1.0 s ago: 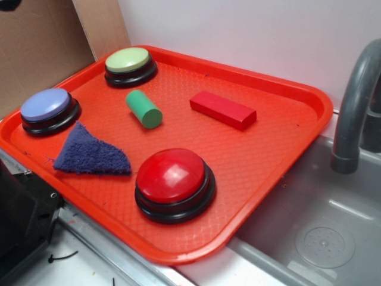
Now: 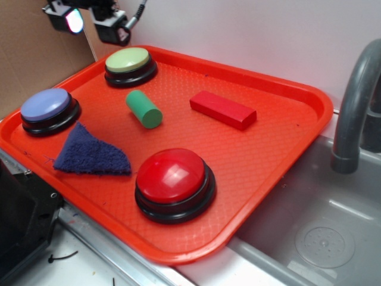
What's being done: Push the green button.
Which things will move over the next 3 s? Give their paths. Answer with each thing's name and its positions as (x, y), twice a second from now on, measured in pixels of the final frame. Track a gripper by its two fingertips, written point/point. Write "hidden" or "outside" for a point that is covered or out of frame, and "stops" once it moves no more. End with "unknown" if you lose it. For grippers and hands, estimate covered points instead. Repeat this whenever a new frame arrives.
robot's right gripper: (75, 33)/(114, 41) (90, 48)/(126, 48) (104, 56)/(138, 60) (109, 62)/(142, 67) (105, 52)/(138, 59) (85, 33)/(121, 40) (76, 25)/(113, 32)

